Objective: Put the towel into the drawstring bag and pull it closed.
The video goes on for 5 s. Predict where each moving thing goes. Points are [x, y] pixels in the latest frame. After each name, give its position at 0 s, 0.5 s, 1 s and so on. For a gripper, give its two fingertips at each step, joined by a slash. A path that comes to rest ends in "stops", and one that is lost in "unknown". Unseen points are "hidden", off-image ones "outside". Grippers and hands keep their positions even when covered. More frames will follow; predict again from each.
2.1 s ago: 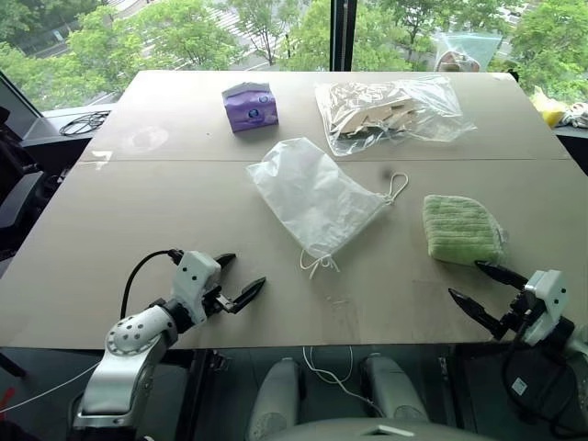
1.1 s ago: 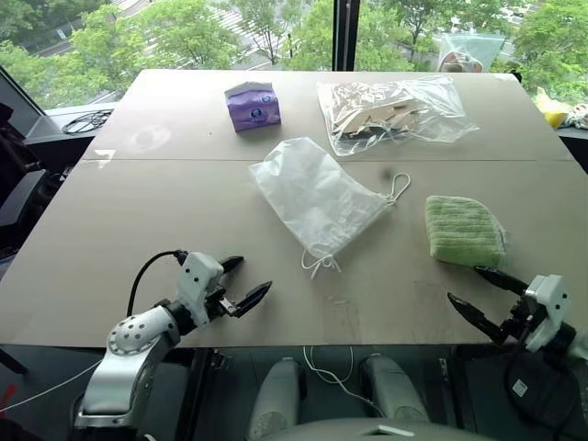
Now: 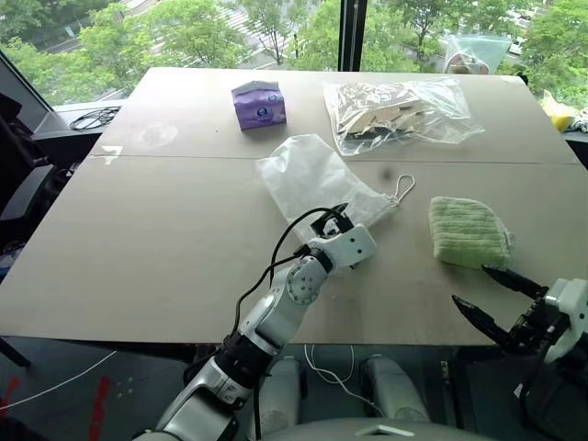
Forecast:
white drawstring bag: [321, 192] [309, 181] [292, 168] [305, 164] [302, 163] [307, 162] [313, 160] [319, 156] stops
green towel: [469, 233] [469, 233] [469, 233] [469, 233] [469, 233] [469, 233] [469, 233] [468, 231] [463, 223] stops
left gripper: [348, 203]/[352, 227] [330, 194]/[337, 210] [306, 186]/[316, 194] [311, 179]/[314, 186] [283, 171]/[286, 179] [284, 166]/[288, 172] [291, 161]/[295, 165] [295, 150]/[300, 154] stops
right gripper: [452, 295]/[481, 266] [452, 292]/[482, 262] [453, 287]/[483, 257] [452, 277]/[483, 248] [452, 277]/[483, 249] [449, 260]/[482, 232] [447, 249]/[481, 219] [453, 262]/[480, 231] [449, 250]/[471, 223] [450, 234]/[456, 225] [452, 231]/[454, 225]

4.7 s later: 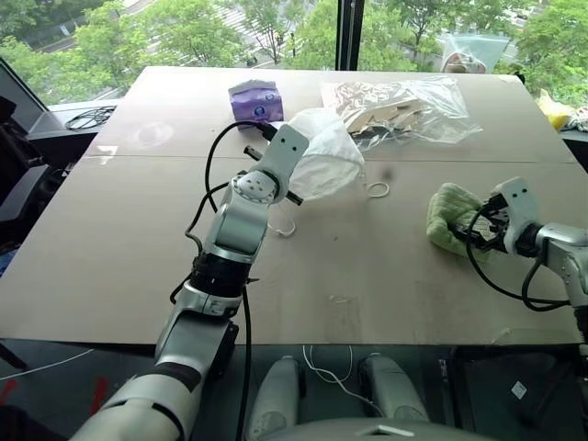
white drawstring bag: [318, 154] [320, 158] [324, 160] [334, 153] [339, 153] [331, 139] [342, 147] [342, 154] [340, 157] [338, 160] [335, 161]
green towel: [460, 221] [462, 227] [453, 227] [401, 202] [369, 216] [356, 197] [364, 173] [358, 159] [352, 162] [346, 166] [343, 167]
left gripper: [295, 152]/[300, 155] [295, 153]/[300, 157] [298, 154]/[302, 158] [310, 157]/[313, 163] [317, 159]/[321, 164] [345, 179]/[348, 184] [365, 183]/[368, 187] [370, 179]/[373, 183] [352, 170]/[355, 174] [335, 161]/[338, 165] [327, 156]/[330, 160]
right gripper: [448, 230]/[450, 223] [455, 232]/[457, 226] [452, 231]/[454, 224] [407, 209]/[408, 201] [369, 220]/[369, 213] [359, 186]/[360, 177] [369, 176]/[372, 168] [365, 170]/[371, 163] [368, 185]/[379, 175] [371, 201]/[387, 187] [381, 192]/[393, 182]

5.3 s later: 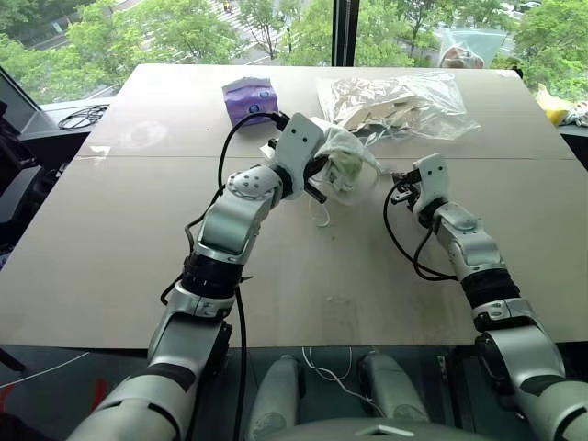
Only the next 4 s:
white drawstring bag: [333, 160] [330, 159] [328, 158] [325, 157] [326, 155] [336, 131] [352, 108] [358, 129] [364, 151]
green towel: [342, 166] [342, 169] [341, 173] [341, 176] [343, 172] [348, 139] [357, 110] [364, 136] [371, 163]
left gripper: [325, 154]/[329, 159] [318, 165]/[327, 175] [310, 179]/[325, 196] [301, 193]/[323, 218] [295, 196]/[300, 199] [257, 130]/[262, 133] [208, 60]/[214, 61] [197, 88]/[202, 89] [185, 117]/[191, 117]
right gripper: [390, 176]/[395, 173] [387, 160]/[392, 156] [383, 152]/[388, 148] [379, 143]/[384, 139] [395, 141]/[400, 137] [453, 108]/[458, 105] [509, 86]/[515, 83] [517, 121]/[522, 117] [525, 155]/[530, 151]

